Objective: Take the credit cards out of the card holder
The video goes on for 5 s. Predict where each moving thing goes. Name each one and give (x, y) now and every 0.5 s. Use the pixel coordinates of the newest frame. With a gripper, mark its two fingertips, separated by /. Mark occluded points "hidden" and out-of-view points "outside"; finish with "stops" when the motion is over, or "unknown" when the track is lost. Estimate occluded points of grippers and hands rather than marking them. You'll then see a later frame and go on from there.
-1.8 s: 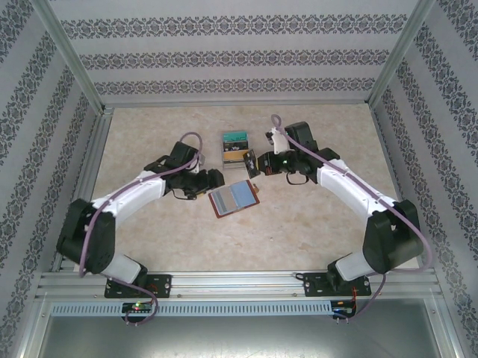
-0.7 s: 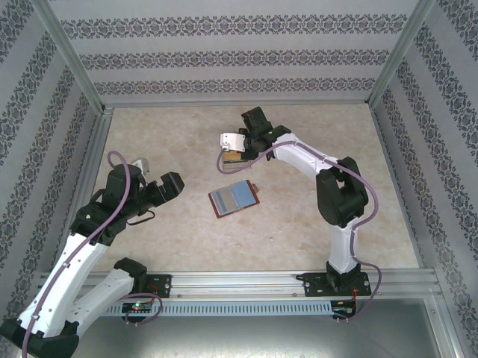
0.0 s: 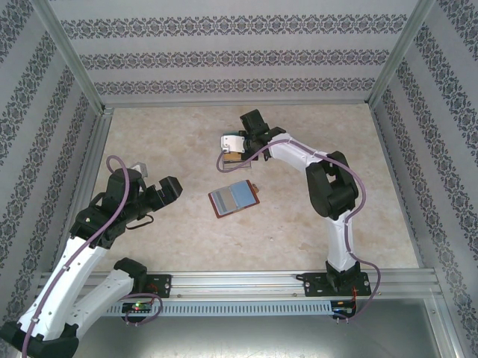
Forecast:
robot's left gripper: (157, 197)/(179, 185) (157, 198)/(178, 186) (156, 199)/(178, 186) (158, 204)/(179, 191) (184, 209)/(199, 198) (203, 209)/(215, 200) (202, 207)/(214, 199) (202, 207)/(214, 199) (203, 206)/(215, 198) (205, 206)/(215, 199) (212, 203)/(221, 196)
robot's right gripper: (239, 149)/(239, 149) (239, 145)/(239, 145) (240, 143)/(240, 138) (241, 137)/(243, 131) (244, 155)/(252, 151) (249, 194)/(255, 192) (233, 196)/(234, 196) (230, 201)/(231, 201) (232, 201)/(233, 201) (230, 197)/(236, 196) (247, 193)/(253, 192)

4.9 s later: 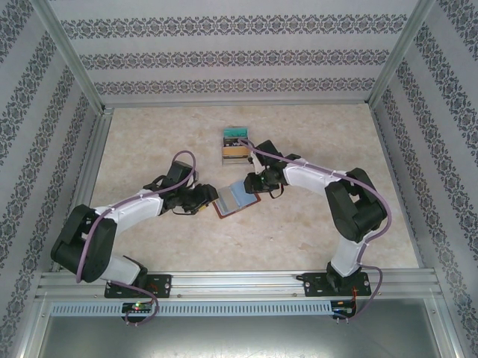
robot's left gripper: (211, 203)/(220, 197) (215, 202)/(223, 196) (215, 202)/(224, 196) (215, 204)/(223, 198) (214, 206)/(222, 200) (216, 206)/(224, 200) (216, 205)/(233, 193) (217, 204)/(234, 191) (218, 204)/(235, 191) (220, 203)/(237, 191) (215, 199)/(229, 190)
robot's right gripper: (246, 191)/(253, 190) (241, 198)/(248, 197) (240, 199)/(246, 198) (239, 200)/(245, 198) (239, 200)/(245, 199) (239, 200)/(245, 199) (238, 200)/(245, 199) (238, 200)/(244, 199) (237, 199)/(245, 198) (249, 193)/(259, 194) (240, 191)/(244, 191)

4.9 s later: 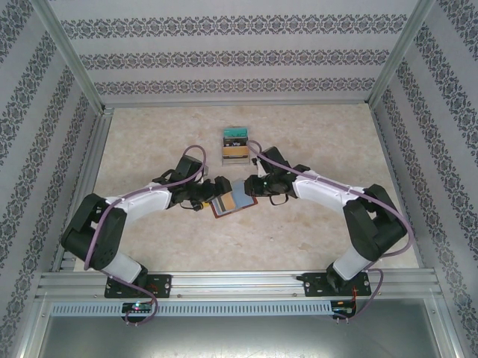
gold credit card: (226, 201) (226, 200) (226, 200) (226, 200) (228, 199) (229, 198) (238, 194) (246, 190) (248, 180) (241, 163) (236, 153)
robot's left gripper: (215, 201)/(232, 190) (220, 202)/(223, 200) (219, 205)/(222, 203) (220, 204)/(222, 203) (220, 205)/(221, 204) (221, 204)/(221, 204) (221, 205)/(221, 204) (220, 205)/(221, 205) (218, 206)/(220, 205) (199, 193)/(220, 184) (177, 196)/(200, 186)
robot's right gripper: (245, 191)/(252, 191) (229, 196)/(231, 196) (229, 200)/(233, 200) (231, 200)/(232, 200) (234, 198)/(235, 198) (232, 198)/(236, 198) (233, 198)/(234, 198) (244, 191)/(245, 191) (257, 182)/(257, 182) (248, 153)/(249, 152) (236, 146)/(236, 146)

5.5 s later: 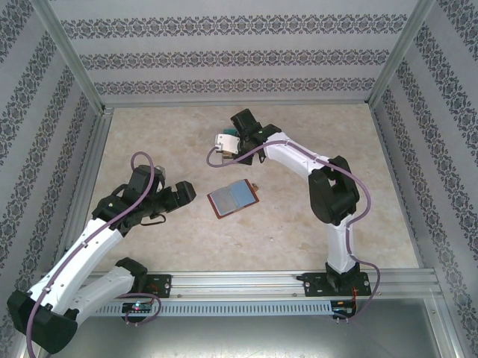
robot's left gripper: (170, 203)/(193, 192) (170, 206)/(192, 194) (169, 206)/(192, 194) (169, 207)/(191, 195) (168, 207)/(191, 194) (168, 207)/(190, 194) (168, 207)/(190, 194) (171, 209)/(192, 196) (190, 206)/(206, 195) (198, 203)/(214, 192) (205, 202)/(216, 194)
robot's right gripper: (235, 154)/(235, 153) (236, 154)/(236, 153) (236, 154)/(236, 154) (235, 152)/(235, 152) (236, 155)/(236, 155) (235, 155)/(235, 154) (235, 151)/(236, 145) (237, 145)/(239, 139) (247, 162)/(254, 158) (247, 195)/(254, 194) (242, 203)/(247, 202)

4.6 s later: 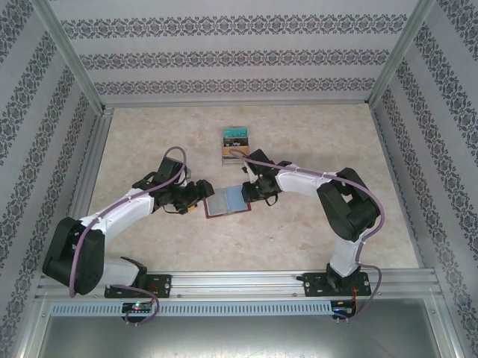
robot's left gripper: (199, 203)/(214, 193) (206, 204)/(217, 195) (206, 207)/(218, 198) (207, 206)/(219, 198) (212, 206)/(224, 198) (220, 202)/(231, 194) (231, 199)/(242, 192) (226, 194)/(237, 187) (204, 197)/(215, 189) (201, 201)/(212, 193) (199, 202)/(209, 195)
robot's right gripper: (245, 199)/(251, 198) (242, 203)/(247, 202) (242, 203)/(247, 202) (242, 204)/(247, 203) (241, 204)/(247, 203) (241, 204)/(247, 203) (242, 202)/(247, 202) (241, 199)/(248, 199) (230, 190)/(236, 189) (233, 188)/(236, 188) (220, 202)/(221, 202)

